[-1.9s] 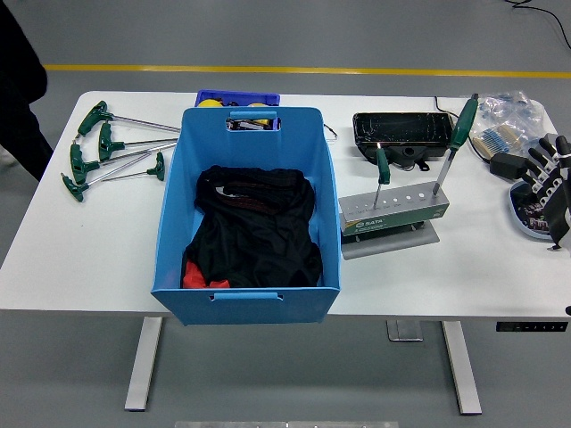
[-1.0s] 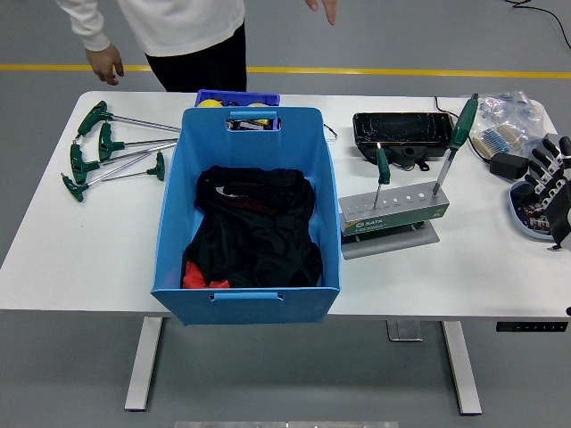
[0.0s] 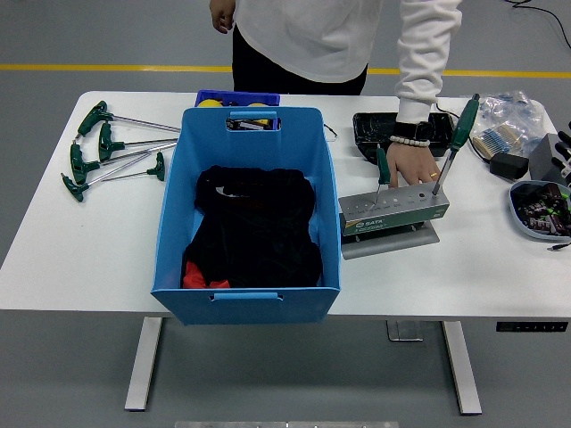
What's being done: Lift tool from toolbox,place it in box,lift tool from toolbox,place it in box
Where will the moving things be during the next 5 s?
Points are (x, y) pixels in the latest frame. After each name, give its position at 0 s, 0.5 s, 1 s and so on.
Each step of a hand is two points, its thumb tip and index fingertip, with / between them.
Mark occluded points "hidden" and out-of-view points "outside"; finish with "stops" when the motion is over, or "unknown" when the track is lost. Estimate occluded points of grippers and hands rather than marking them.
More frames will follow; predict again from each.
five-fingered robot hand: (569, 141)/(552, 160) (557, 143)/(546, 80) (489, 145)/(491, 66) (450, 156)/(451, 76) (437, 158)/(433, 89) (434, 155)/(435, 106) (444, 158)/(449, 122) (450, 164)/(465, 127) (445, 166)/(464, 130) (445, 164)/(466, 130) (446, 160)/(469, 128)
human hand on the left: (229, 28)/(225, 33) (237, 31)/(232, 36) (236, 27)/(231, 33) (236, 28)/(230, 33) (236, 30)/(231, 34) (235, 30)/(230, 34) (234, 30)/(228, 35) (236, 30)/(230, 35) (236, 31)/(231, 37) (238, 37)/(235, 42) (241, 43)/(238, 49)

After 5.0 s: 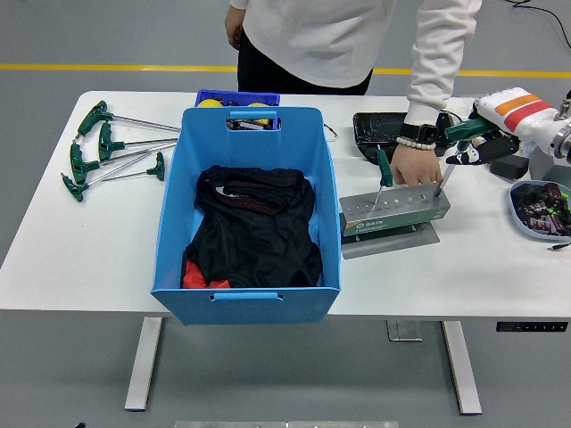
large green T-handle hex key: (459, 152) (462, 143) (467, 123) (471, 93) (454, 72) (376, 115) (302, 184) (287, 221) (319, 216) (326, 214) (326, 215)
five-fingered robot hand: (446, 160)/(469, 128) (447, 149)/(474, 117) (451, 127)/(480, 94) (458, 89)/(491, 58) (446, 58)/(481, 33) (365, 106)/(393, 77) (300, 182)/(306, 148) (286, 210)/(273, 171) (273, 213)/(254, 162) (307, 186)/(294, 134) (332, 172)/(327, 127)
human hand on the left: (241, 43)/(238, 49) (241, 44)/(238, 50) (240, 45)/(237, 51) (238, 45)/(236, 51) (238, 44)/(236, 51) (238, 44)/(236, 50) (239, 44)/(236, 50) (239, 44)/(236, 51) (239, 44)/(236, 50) (266, 108)/(267, 121) (309, 161)/(314, 177)
human hand on the right: (398, 189)/(416, 197) (399, 189)/(416, 197) (397, 187)/(414, 196) (397, 185)/(414, 193) (382, 177)/(404, 189) (354, 190)/(369, 198) (359, 191)/(372, 199) stops

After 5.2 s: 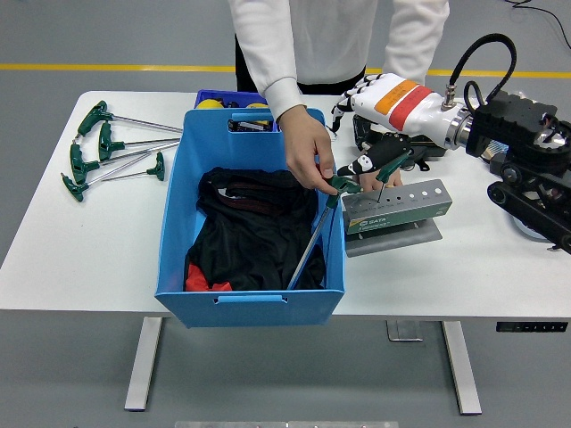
large green T-handle hex key: (326, 215) (287, 213) (257, 212) stops
small green T-handle hex key: (387, 181) (387, 181) (387, 181) (387, 181) (387, 181) (387, 181) (387, 182) (388, 184) (391, 186) (392, 180) (391, 169)
five-fingered robot hand: (337, 172)/(334, 130) (339, 172)/(337, 131) (342, 189)/(342, 150) (351, 203)/(353, 167) (361, 207)/(365, 172) (368, 209)/(374, 176) (371, 211)/(379, 178) (373, 212)/(383, 181) (373, 212)/(386, 181) (370, 203)/(385, 172) (364, 189)/(382, 158)
human hand on the left: (328, 175)/(335, 192) (274, 173)/(273, 191) (220, 102)/(223, 116) (207, 35)/(213, 41) (211, 16)/(216, 19) (218, 8)/(222, 11) (221, 7)/(224, 11) (222, 8)/(225, 12) (222, 12)/(222, 18) (225, 20)/(222, 27) (227, 30)/(225, 37)
human hand on the right: (359, 189)/(371, 199) (359, 189)/(371, 199) (358, 187)/(370, 198) (357, 186)/(369, 198) (357, 186)/(369, 198) (357, 186)/(368, 198) (357, 186)/(369, 198) (359, 186)/(370, 197) (363, 188)/(374, 196) (365, 188)/(378, 194) (364, 185)/(383, 193)

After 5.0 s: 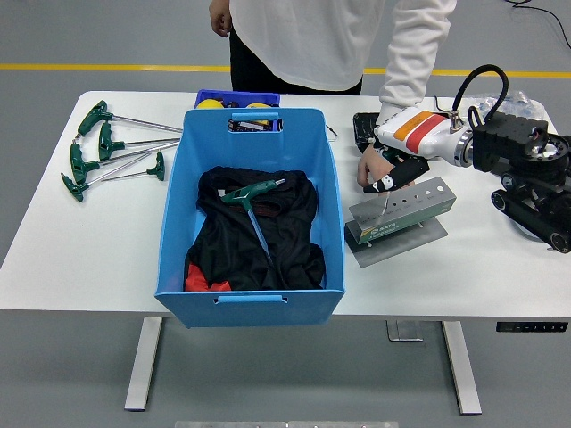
small green T-handle hex key: (391, 169) (391, 132) (346, 96) (289, 154) (262, 234) (259, 273) stops
metal SATA tool rack: (400, 220) (399, 218) (394, 210) stops
five-fingered robot hand: (364, 189)/(382, 158) (368, 141)/(384, 111) (310, 103)/(344, 71) (255, 169)/(276, 132) (247, 198)/(228, 137) (290, 165)/(270, 84) (392, 109)/(393, 52) (496, 93)/(514, 51) (540, 105)/(560, 70) (546, 119)/(559, 89) (547, 123)/(560, 94)
human hand on the left: (227, 30)/(225, 37) (230, 35)/(228, 40) (227, 28)/(226, 34) (167, 6)/(161, 10) outside outside outside outside outside outside outside
human hand on the right: (364, 185)/(383, 193) (368, 186)/(381, 194) (353, 148)/(370, 173) (262, 56)/(275, 59) (108, 43)/(121, 47) outside outside outside outside outside outside

